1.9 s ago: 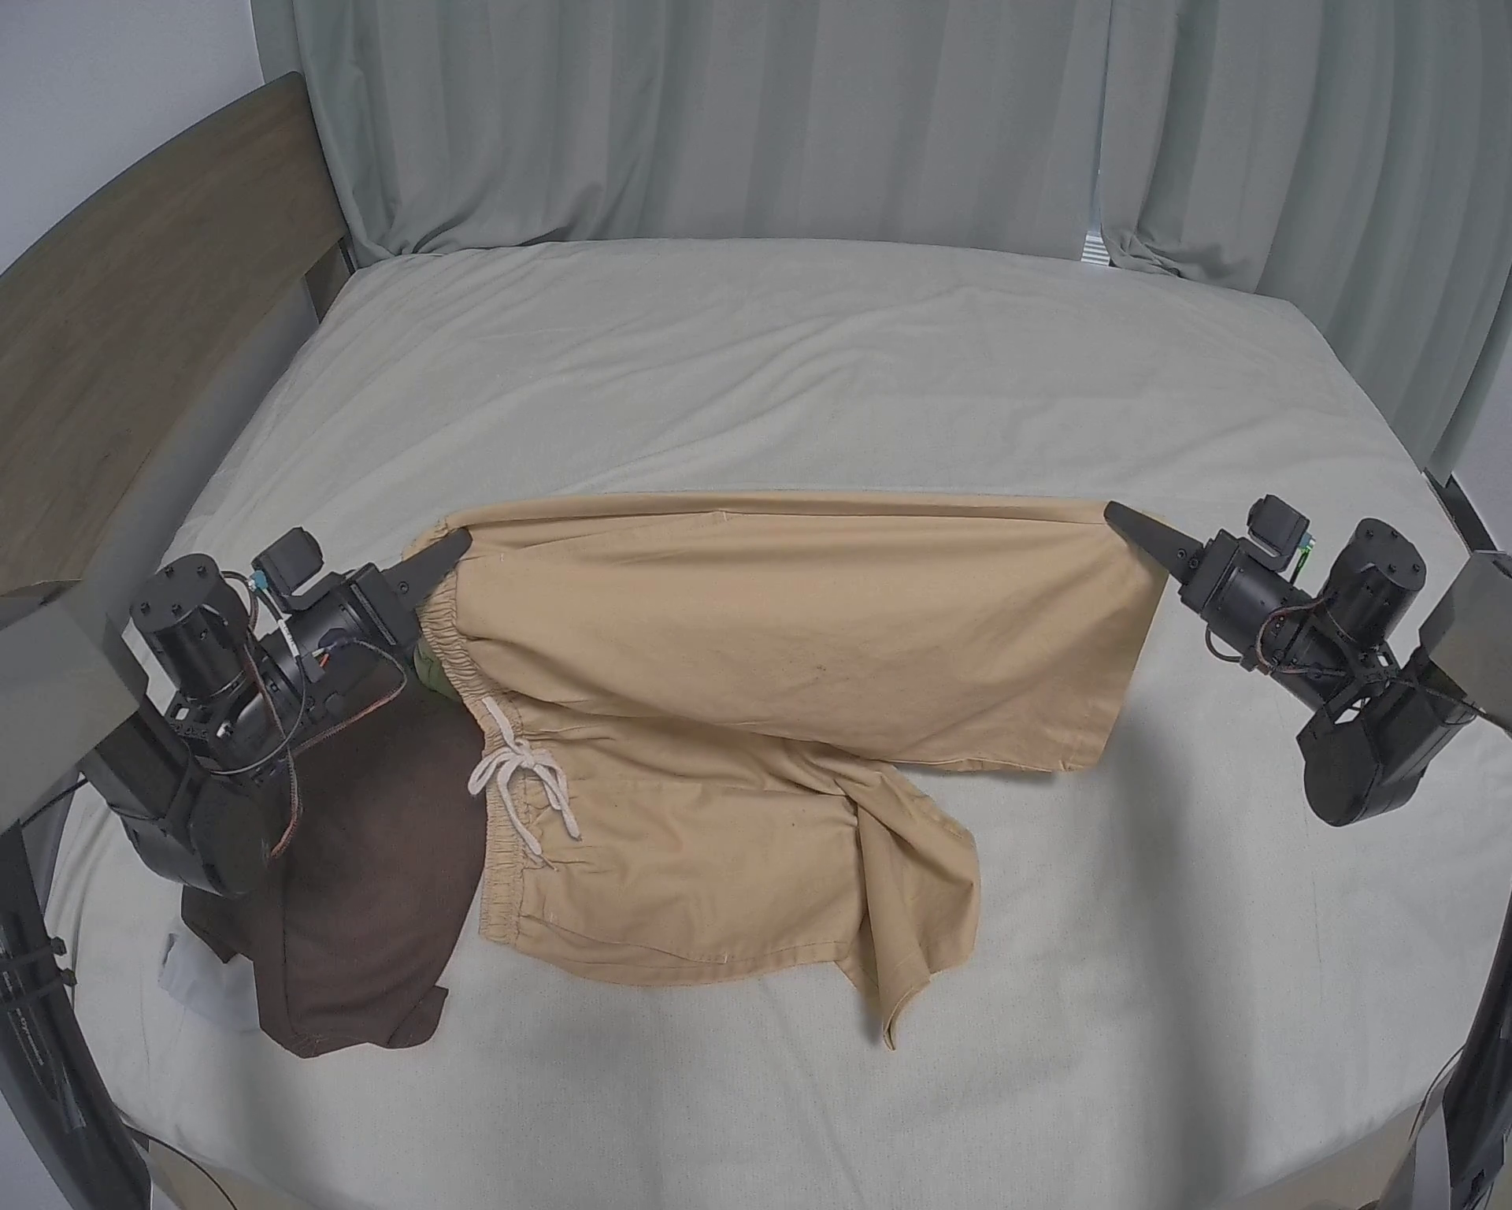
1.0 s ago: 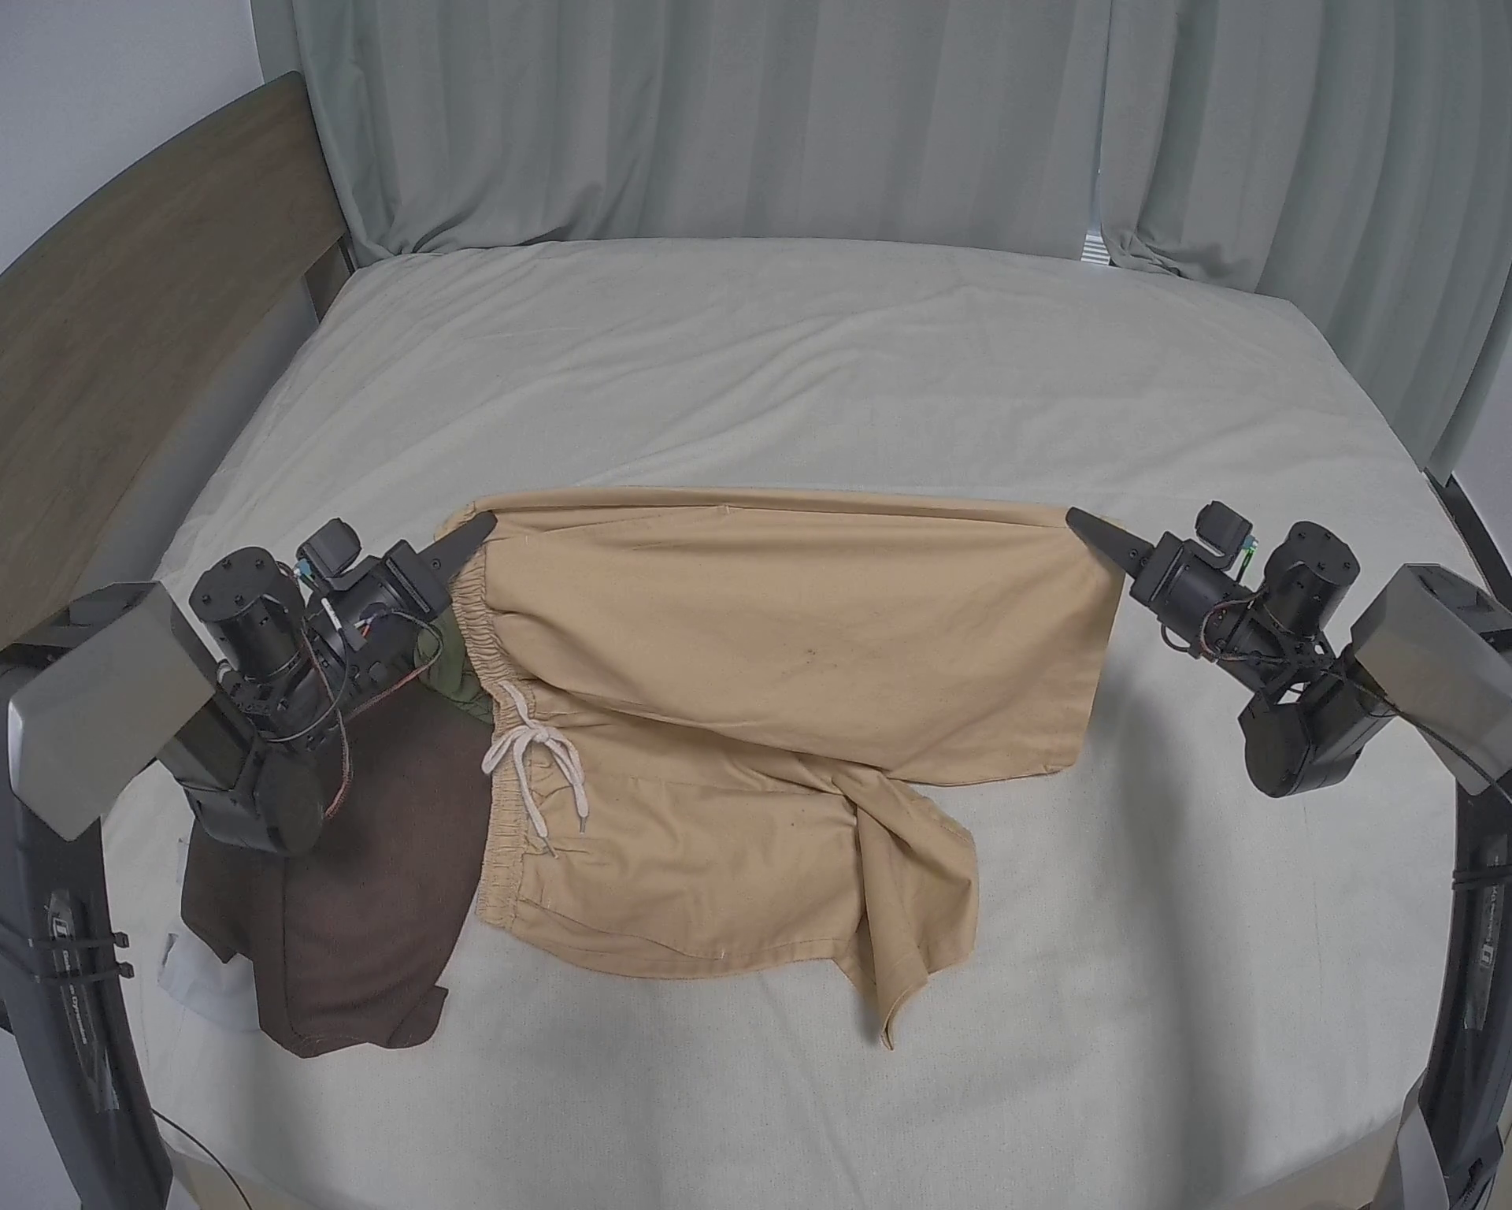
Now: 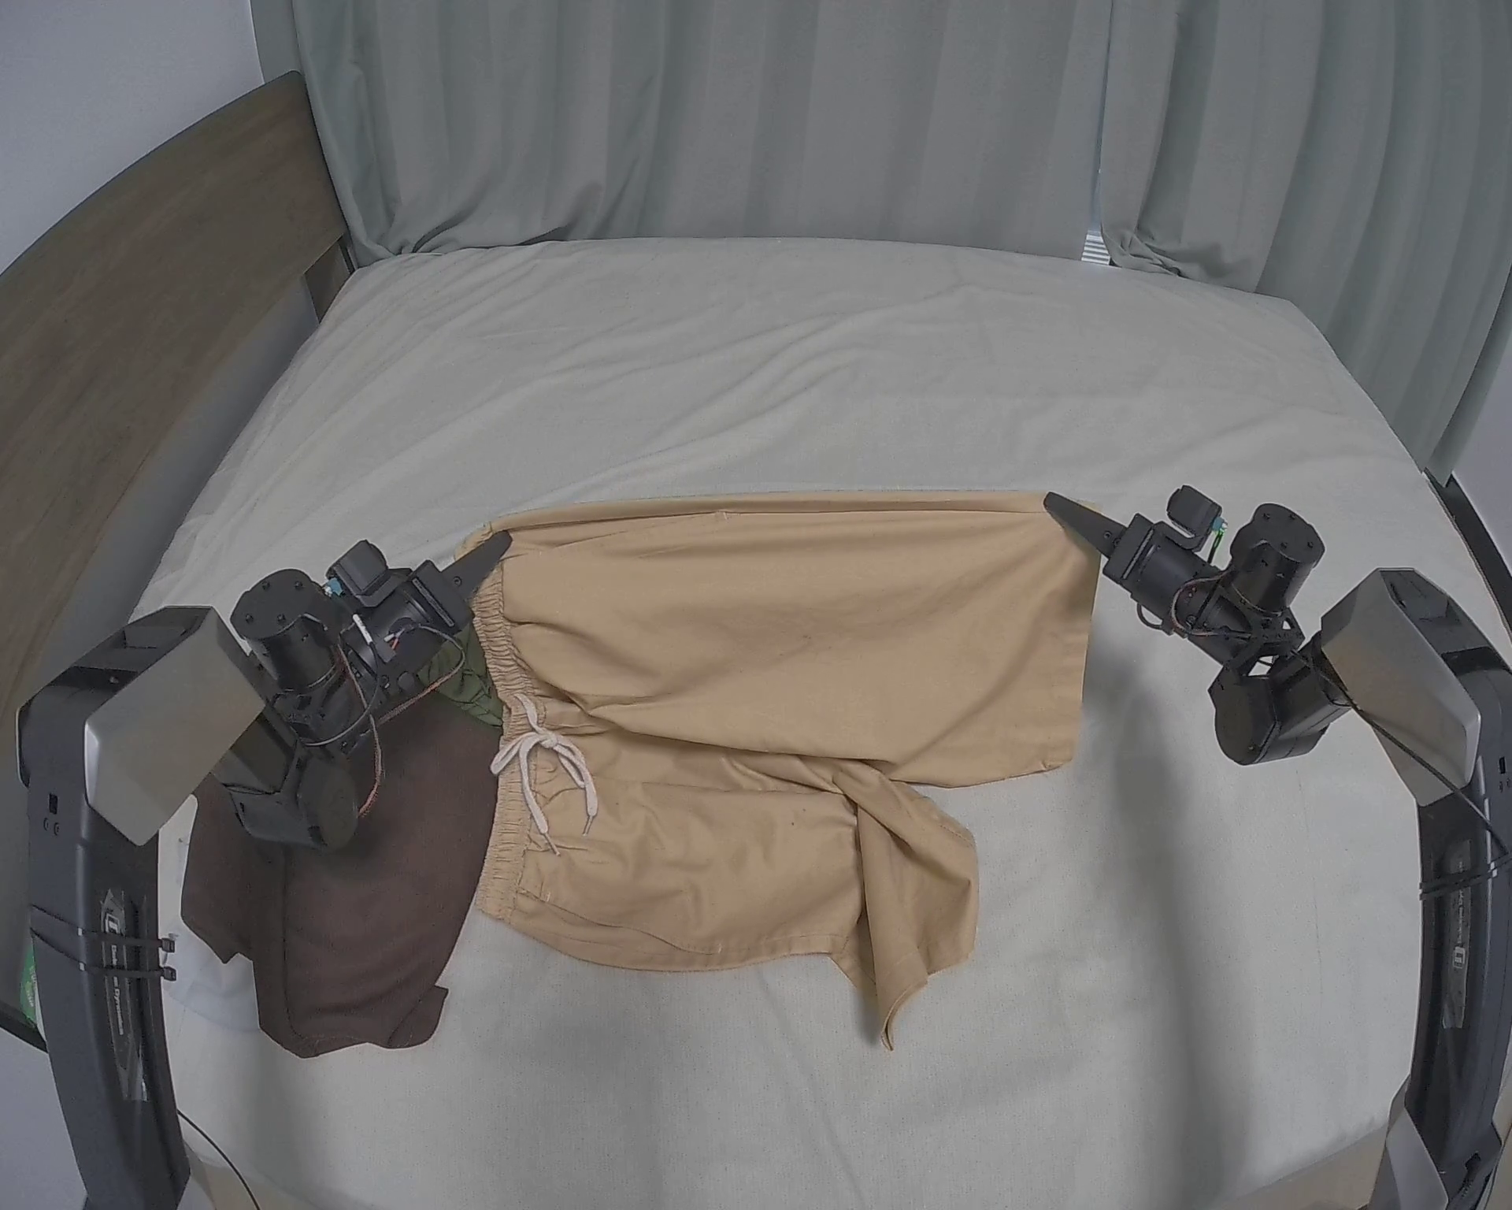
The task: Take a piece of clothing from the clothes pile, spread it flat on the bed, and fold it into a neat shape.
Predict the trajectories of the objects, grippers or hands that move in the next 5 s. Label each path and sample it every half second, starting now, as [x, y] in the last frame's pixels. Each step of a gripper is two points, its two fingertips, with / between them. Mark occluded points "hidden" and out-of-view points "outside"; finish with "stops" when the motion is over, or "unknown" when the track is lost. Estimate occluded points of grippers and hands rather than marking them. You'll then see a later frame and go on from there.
tan drawstring shorts: [770, 711] [773, 734] [776, 757] [777, 770] stops
robot's left gripper: [490, 537]/[492, 536] [481, 563]/[517, 526] [469, 583]/[509, 543] [443, 601]/[492, 574] [429, 617]/[487, 622] [426, 652]/[495, 687] [441, 688]/[510, 726] [444, 697]/[513, 734] [459, 718]/[523, 761] stops
robot's right gripper: [1063, 495]/[1064, 496] [1050, 482]/[1079, 504] [1054, 547]/[1089, 567] [1067, 601]/[1101, 614] [1042, 677]/[1077, 673] [1031, 748]/[1071, 737] [1004, 825]/[1049, 817] [960, 890]/[1016, 887] [925, 942]/[983, 940] [882, 949]/[940, 956] [907, 861]/[963, 878]

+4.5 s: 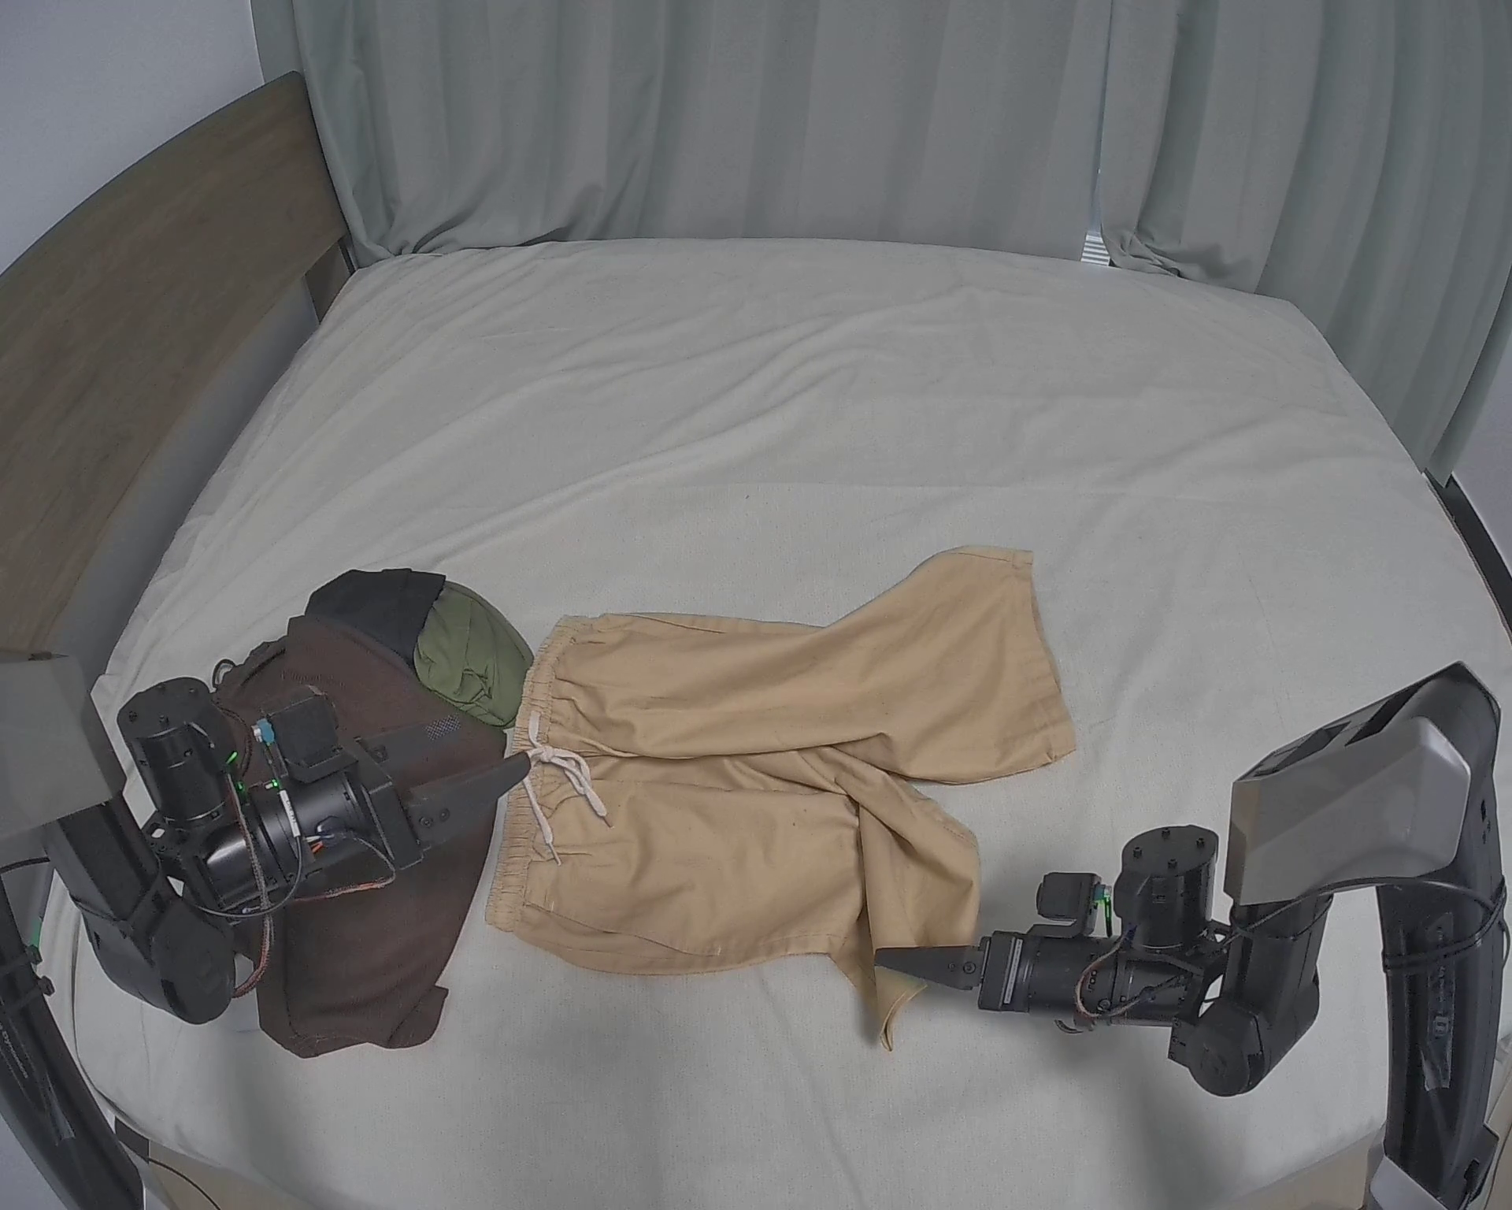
robot's left gripper: [457, 718]/[522, 760] [457, 717]/[521, 758] [460, 718]/[525, 761] [461, 719]/[525, 762] [462, 720]/[527, 763] [463, 723]/[528, 766] [466, 727]/[530, 769] [465, 729]/[529, 770] [463, 728]/[526, 770] [462, 742]/[523, 780] [473, 791]/[532, 817]
robot's right gripper: [882, 949]/[940, 956] [907, 861]/[963, 878] [980, 789]/[1032, 810] [996, 778]/[1047, 802] [1038, 789]/[1045, 791] [1065, 730]/[1067, 731] [1051, 723]/[1055, 724] [1041, 698]/[1099, 720] [1036, 738]/[1100, 744] [1021, 775]/[1091, 762] [1021, 765]/[1090, 751]

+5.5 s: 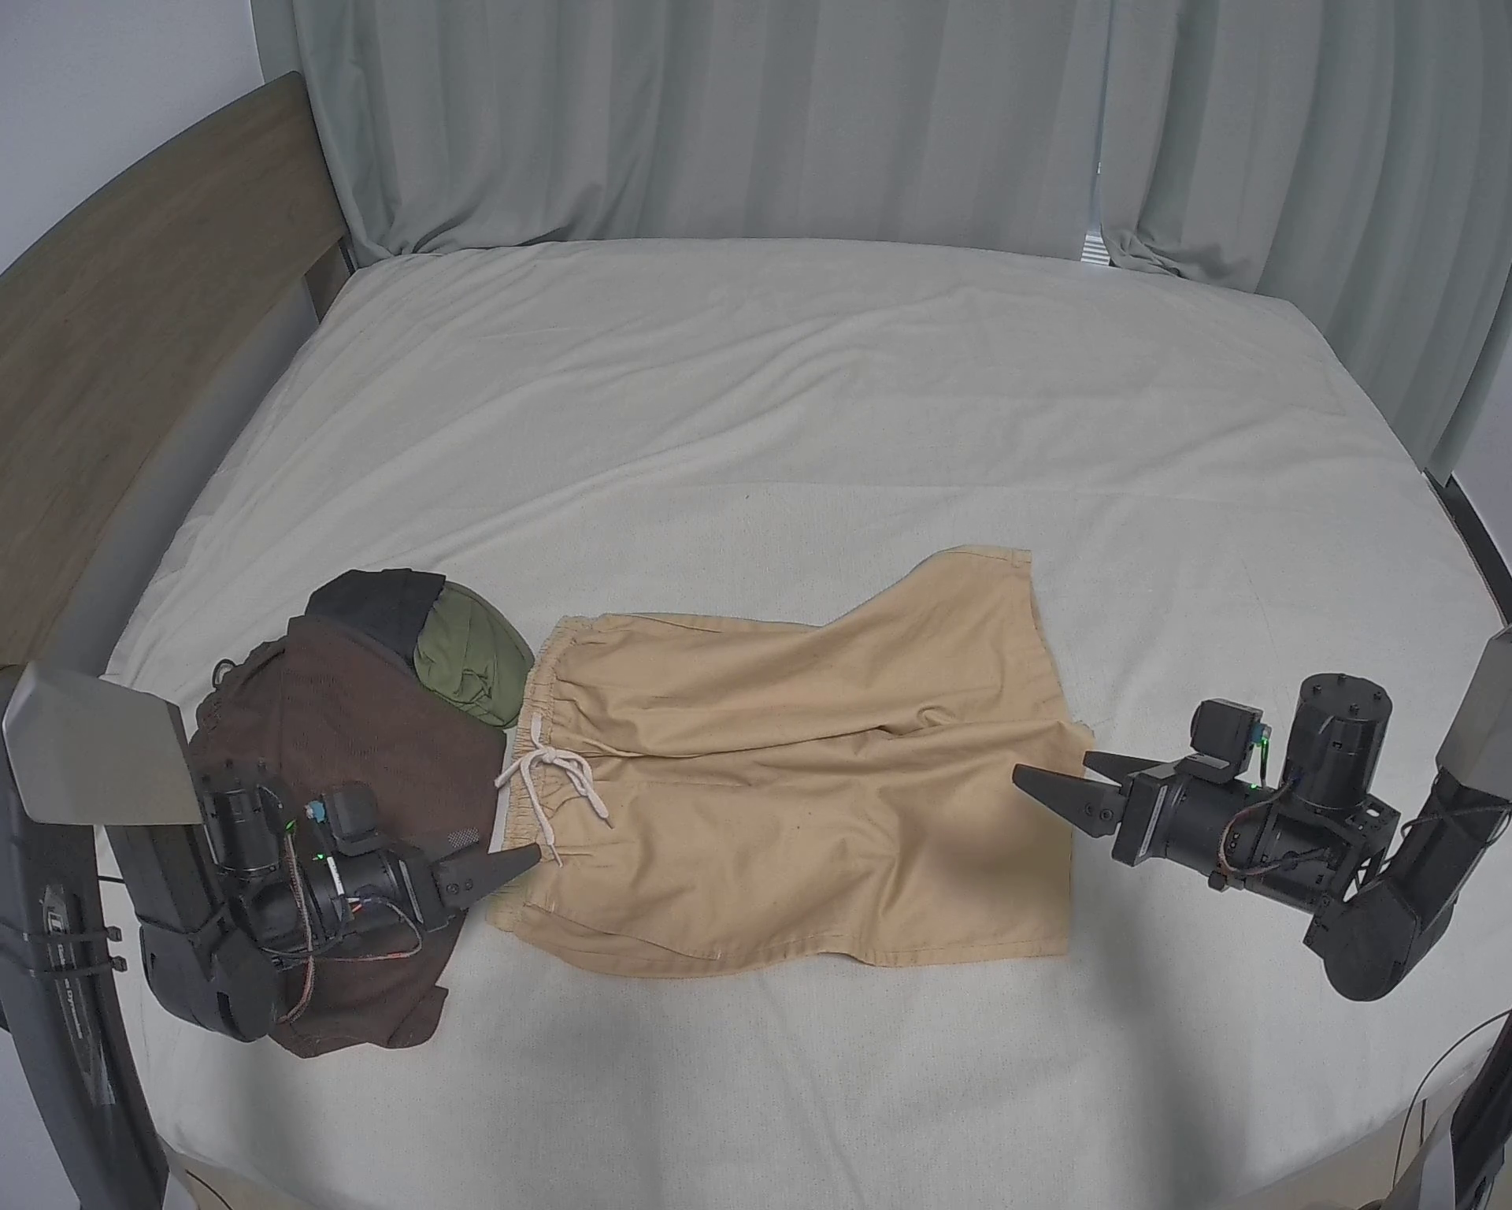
robot's left gripper: [475, 828]/[533, 848] [473, 867]/[529, 881] [487, 898]/[543, 908] [509, 909]/[561, 909] [532, 909]/[536, 909] [531, 910]/[536, 910] [531, 909]/[535, 909] [531, 910]/[536, 910] [531, 910]/[535, 910] [531, 910]/[535, 910] [516, 913]/[520, 914]
robot's right gripper: [1021, 766]/[1091, 752] [1022, 765]/[1092, 752] [1019, 764]/[1089, 751] [1015, 770]/[1085, 757] [1010, 810]/[1079, 796] [1013, 866]/[1080, 855] [1015, 918]/[1083, 910] [1013, 935]/[1079, 929] [1003, 915]/[1054, 916] [1029, 929]/[1032, 929] [1048, 963]/[1051, 963]

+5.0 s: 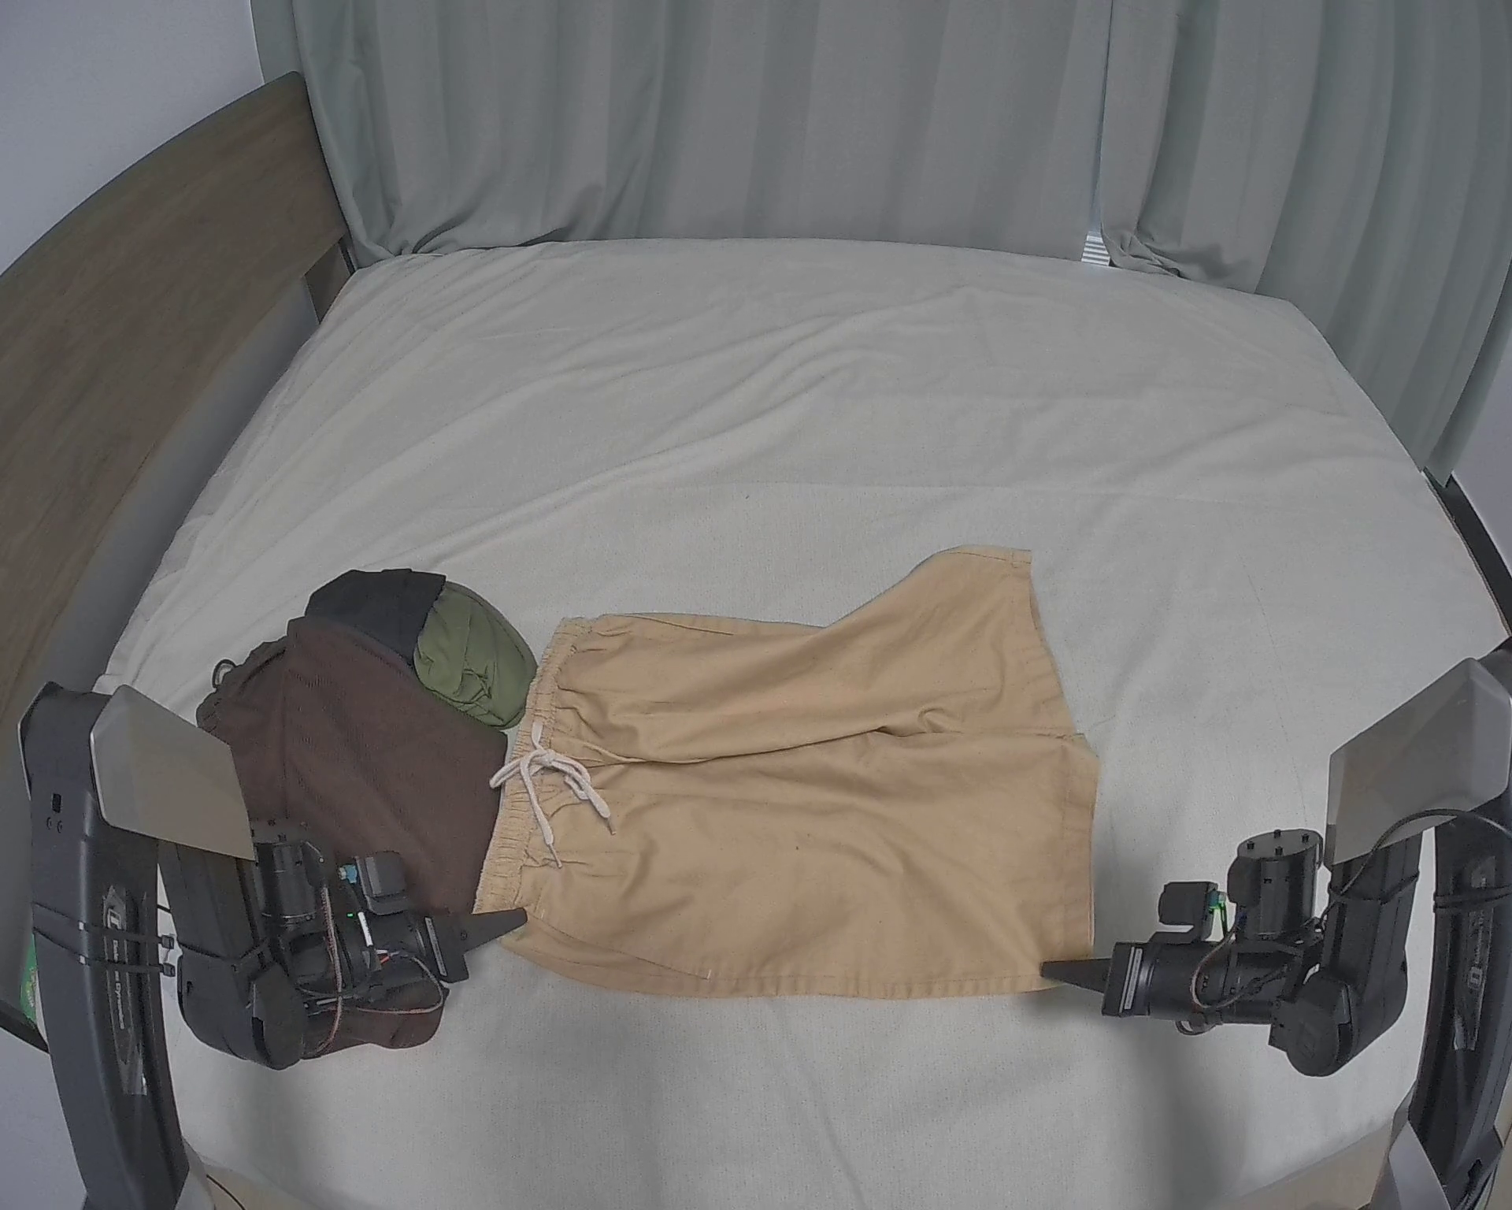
tan drawstring shorts: [808, 792] [808, 829] [808, 839] [808, 849] [808, 848] [808, 837] [810, 822] [808, 799] [813, 756] [810, 737] [809, 722]
robot's left gripper: [516, 913]/[520, 914] [502, 960]/[507, 961] [495, 986]/[500, 988] [504, 1028]/[508, 1031] [505, 1032]/[510, 1034] [498, 968]/[502, 969] [510, 891]/[514, 892] [525, 853]/[529, 853] [514, 812]/[519, 812] [503, 768]/[507, 766] [495, 735]/[499, 732]
robot's right gripper: [1048, 963]/[1051, 963] [1070, 1016]/[1074, 1015] [1073, 1028]/[1077, 1027] [1070, 1037]/[1074, 1036] [1072, 1031]/[1076, 1030] [1077, 991]/[1080, 990] [1082, 924]/[1085, 924] [1094, 861]/[1097, 860] [1097, 752]/[1099, 752] [1105, 682]/[1107, 683] [1101, 622]/[1104, 623]

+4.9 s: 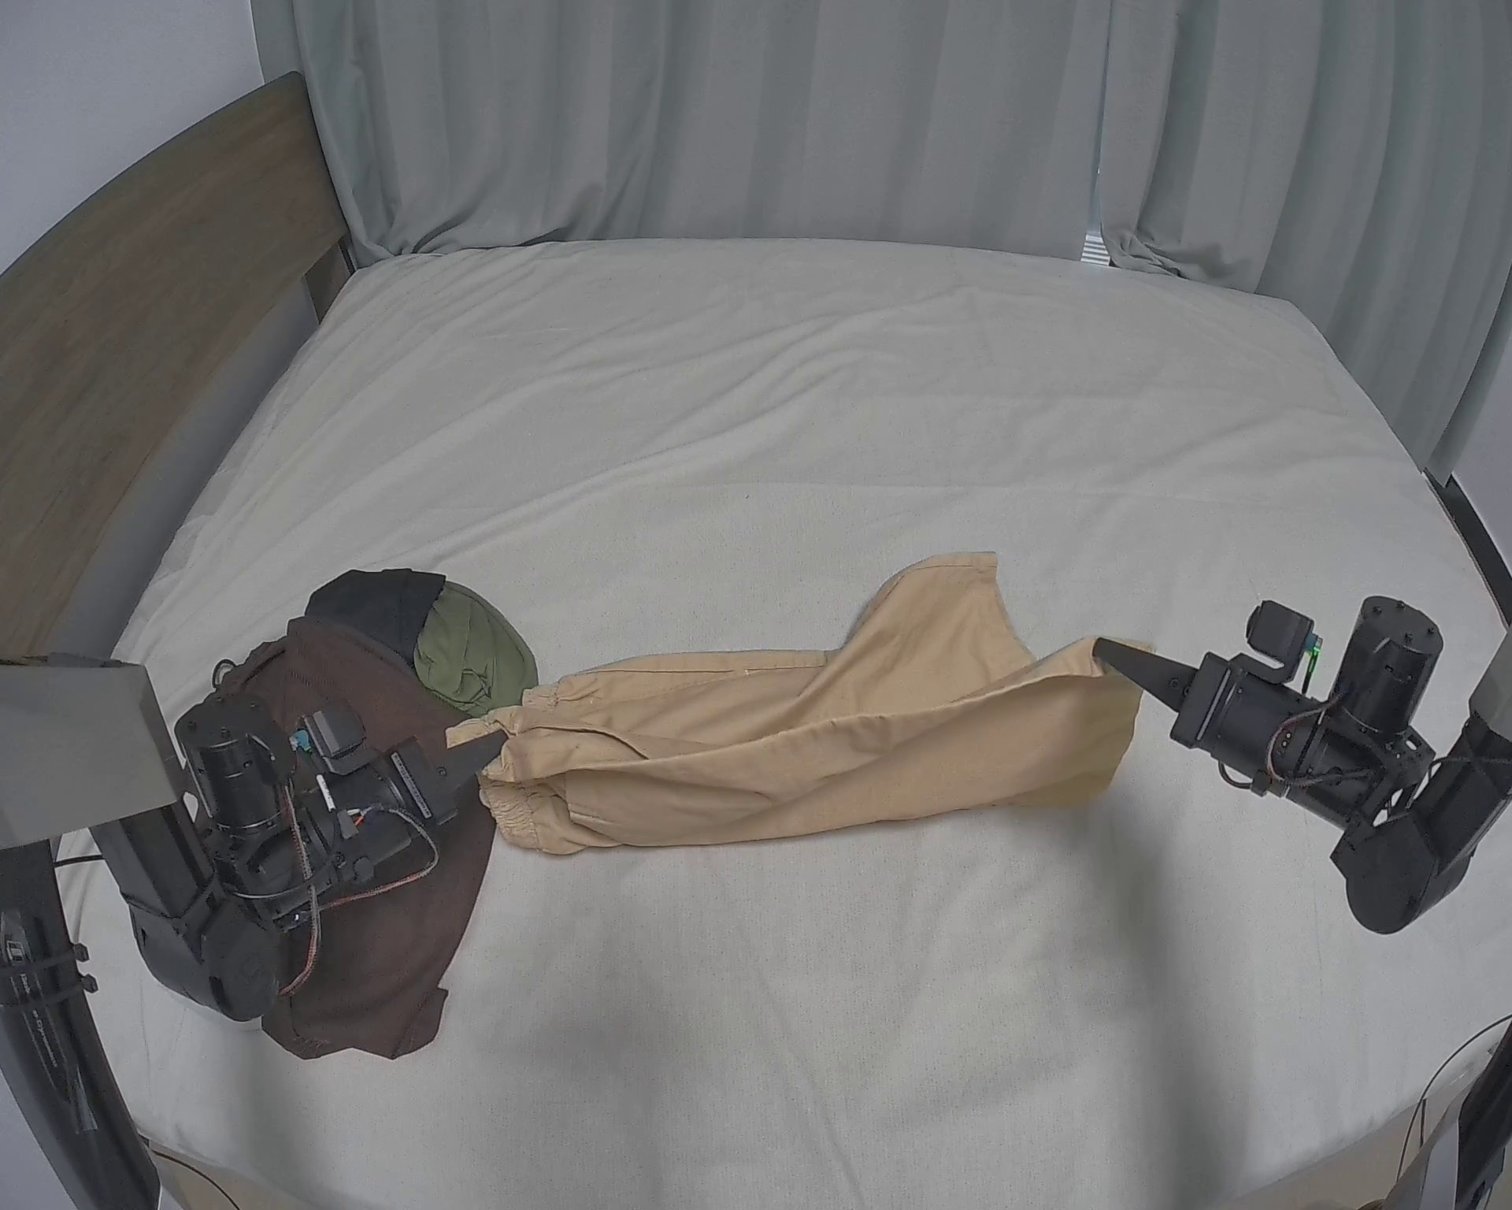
tan drawstring shorts: [808, 726] [813, 709] [813, 697] [810, 691] [804, 687] [796, 688] stops
robot's left gripper: [496, 739]/[501, 737] [490, 717]/[494, 714] [492, 675]/[496, 671] [496, 665]/[499, 661] [497, 648]/[501, 644] [512, 642]/[515, 639] [486, 640]/[529, 598] [485, 637]/[529, 595] [487, 645]/[545, 623] [488, 656]/[554, 647] [484, 662]/[553, 660]
robot's right gripper: [1104, 642]/[1106, 643] [1083, 553]/[1085, 554] [1049, 530]/[1052, 531] [1043, 529]/[1046, 531] [1028, 521]/[1031, 523] [1016, 533]/[1019, 535] [984, 509]/[1030, 541] [1008, 580]/[1045, 611] [1015, 682]/[1047, 707] [970, 739]/[1006, 759] [952, 792]/[993, 807]

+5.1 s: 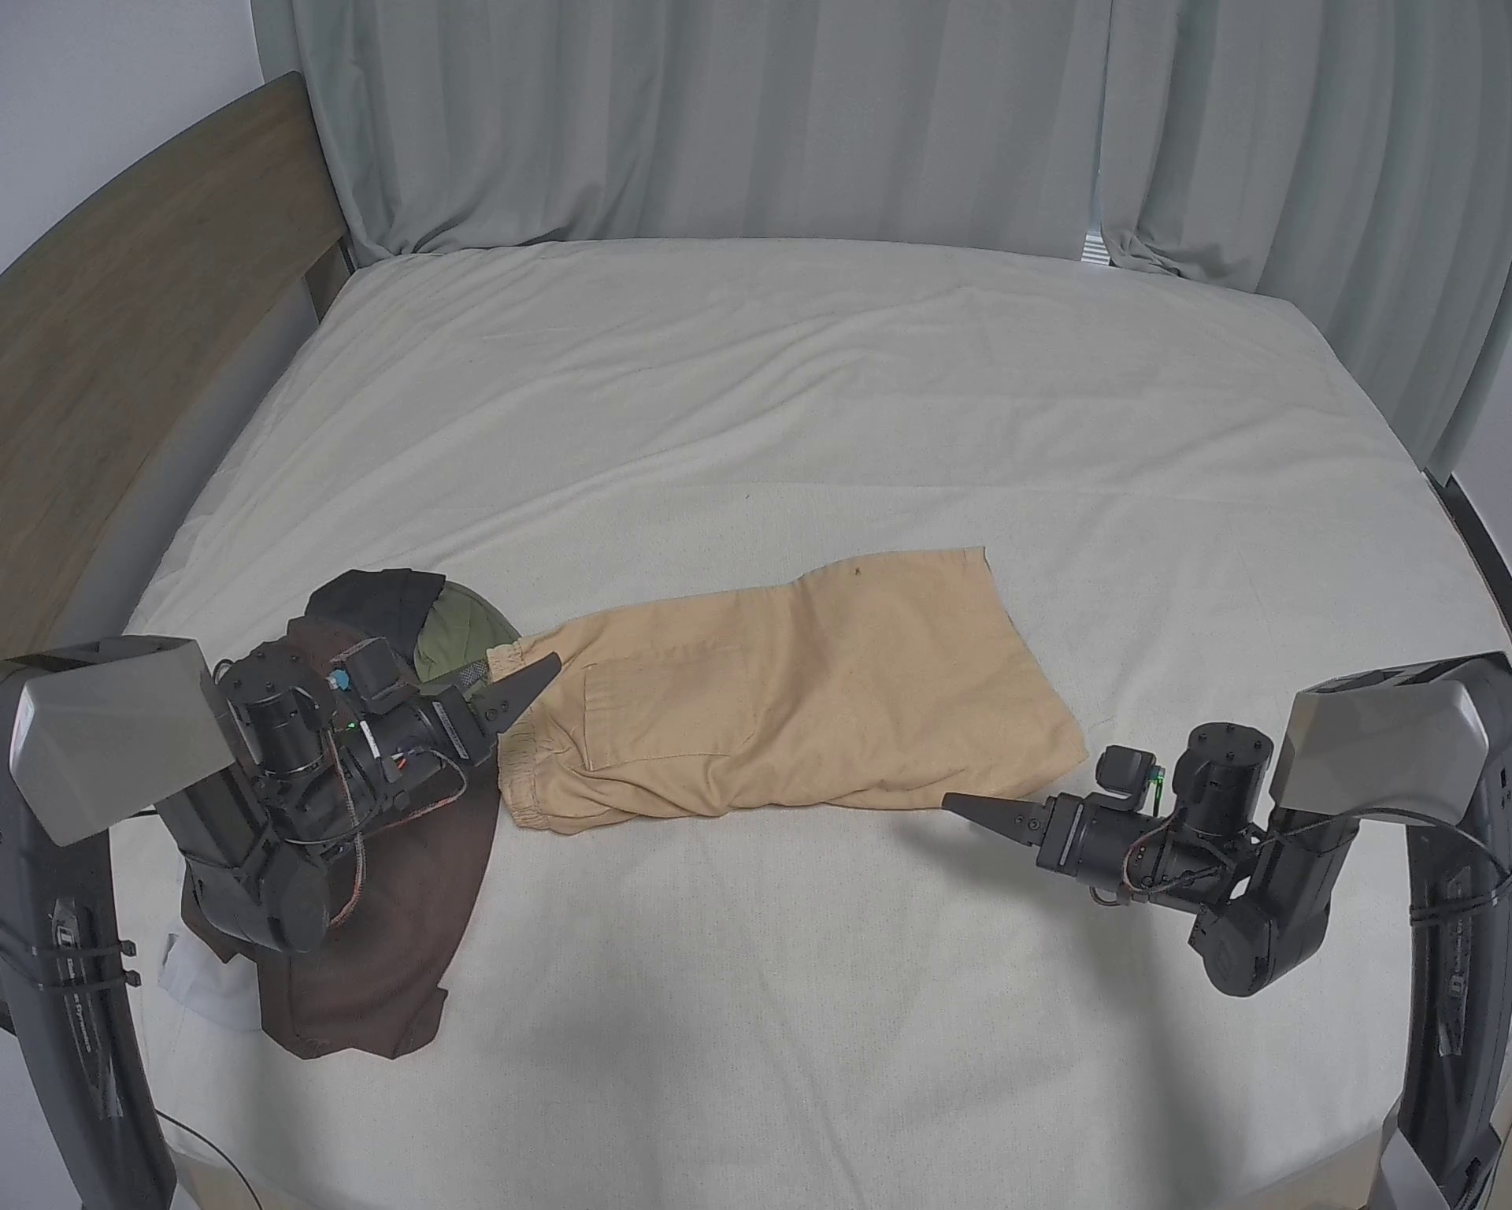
tan drawstring shorts: [791, 695] [791, 695] [791, 695] [791, 695] [791, 693] [799, 707] [818, 740] [843, 785] [849, 796] stops
robot's right gripper: [950, 794]/[992, 809] [940, 802]/[985, 818] [931, 765]/[979, 787] [891, 738]/[941, 768] [896, 746]/[927, 765] [919, 773]/[922, 775] [948, 821]/[951, 823] [994, 872]/[998, 873] [1003, 892]/[1008, 893] [970, 902]/[1039, 917] [958, 925]/[1027, 930]

